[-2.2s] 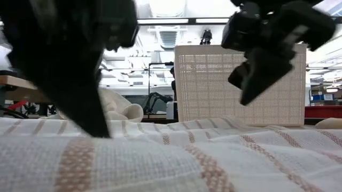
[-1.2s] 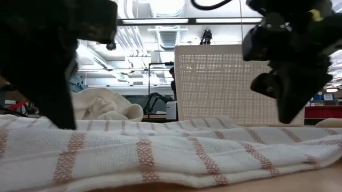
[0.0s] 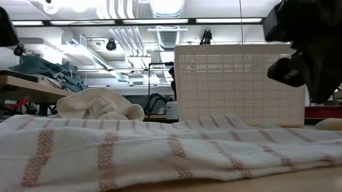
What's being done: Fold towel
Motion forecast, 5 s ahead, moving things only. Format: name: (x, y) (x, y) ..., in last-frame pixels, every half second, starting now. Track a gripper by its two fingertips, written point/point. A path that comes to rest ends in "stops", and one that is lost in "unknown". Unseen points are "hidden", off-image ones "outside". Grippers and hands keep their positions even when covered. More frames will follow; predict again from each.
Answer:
robot's left gripper: outside outside outside outside (133, 100)/(134, 98) (160, 117)/(163, 116) (117, 166)/(118, 166) outside outside outside outside
robot's right gripper: (320, 102)/(320, 102) outside outside outside (326, 107)/(326, 107) (315, 147)/(315, 147) (307, 155)/(307, 155) (308, 159)/(308, 159) (312, 160)/(312, 160) (333, 135)/(333, 135) (333, 111)/(333, 111)

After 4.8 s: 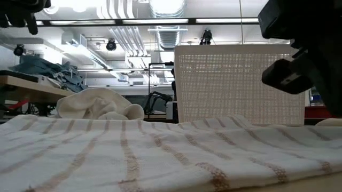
robot's left gripper: outside (153, 108)/(157, 106) (178, 120)/(181, 119) (164, 137)/(167, 137) (180, 137)/(183, 137) (191, 144)/(194, 144) (190, 135)/(194, 135) (162, 142)/(165, 142) (147, 136)/(150, 136) (153, 132)/(157, 131) (133, 137)/(136, 135)
robot's right gripper: (336, 118)/(336, 118) (278, 94)/(278, 94) (254, 138)/(254, 138) (284, 134)/(284, 134) (246, 138)/(246, 138) (218, 136)/(218, 136) (249, 143)/(249, 143) (260, 121)/(260, 121) (265, 111)/(265, 111) (248, 99)/(248, 99) (252, 99)/(252, 99)

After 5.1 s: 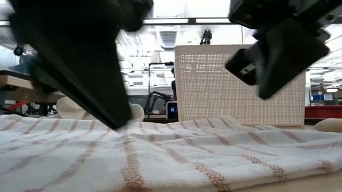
robot's left gripper: (122, 122)/(124, 120) (57, 129)/(57, 130) (61, 138)/(62, 139) (73, 133)/(74, 134) (61, 86)/(61, 84) outside outside outside outside outside outside
robot's right gripper: (270, 103)/(270, 103) (280, 124)/(280, 124) (273, 123)/(273, 123) (270, 122)/(270, 122) (271, 100)/(271, 100) outside outside outside outside outside outside/(340, 151)

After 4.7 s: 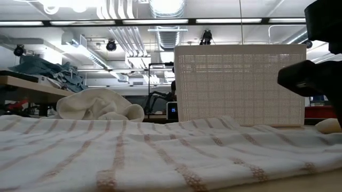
white towel with red stripes: (162, 153) (159, 149) (158, 130) (158, 95) (163, 77) (161, 84) (159, 97) (156, 110) (152, 119) (149, 126) (149, 128)
robot's left gripper: outside outside outside outside outside outside outside outside (3, 92)/(3, 92) (18, 103)/(16, 110) (1, 100)/(1, 106)
robot's right gripper: outside outside outside outside outside outside (284, 64)/(284, 64) (260, 92)/(260, 92) (245, 97)/(245, 97) (236, 111)/(231, 106) (237, 105)/(231, 100)

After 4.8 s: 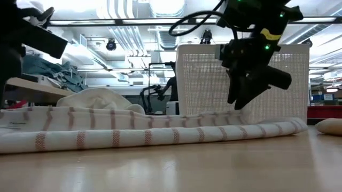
white towel with red stripes: (149, 128) (149, 128) (147, 128) (142, 129) (151, 130) (164, 131) (174, 132) (174, 133) stops
robot's left gripper: (1, 106)/outside (1, 82)/outside outside outside outside outside outside (27, 112)/(32, 110) (14, 141)/(22, 141) (33, 117)/(42, 114) (89, 85)/(97, 82)
robot's right gripper: (236, 108)/(230, 102) (241, 97)/(235, 94) (267, 100)/(257, 99) (287, 127)/(277, 127) outside (287, 89)/(286, 89) (264, 108)/(263, 108) (261, 112)/(261, 112) (283, 123)/(283, 123) (273, 111)/(273, 111) (264, 106)/(264, 106)

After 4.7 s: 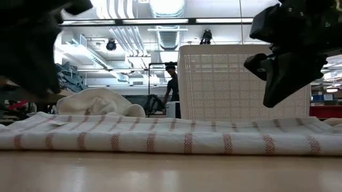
white towel with red stripes: (172, 135) (172, 135) (172, 135) (172, 135) (172, 135) (172, 135) (172, 135) (171, 135) (167, 135) (165, 135) (164, 135)
robot's left gripper: (57, 97)/(66, 94) (105, 82)/(113, 78) (110, 83)/(117, 78) (146, 34)/(153, 27) (182, 24)/(188, 18) (186, 52)/(191, 46) (183, 70)/(188, 66) (138, 130)/(142, 130) (120, 145)/(125, 144) (152, 105)/(155, 102) (221, 114)/(226, 114)
robot's right gripper: (265, 106)/(265, 106) (264, 106)/(264, 106) (262, 106)/(262, 106) (274, 68)/(274, 68) (323, 87)/(323, 87) outside (322, 64)/(322, 64) outside/(337, 97) (323, 87)/(324, 104) (320, 103)/(321, 120) (322, 107)/(327, 125)

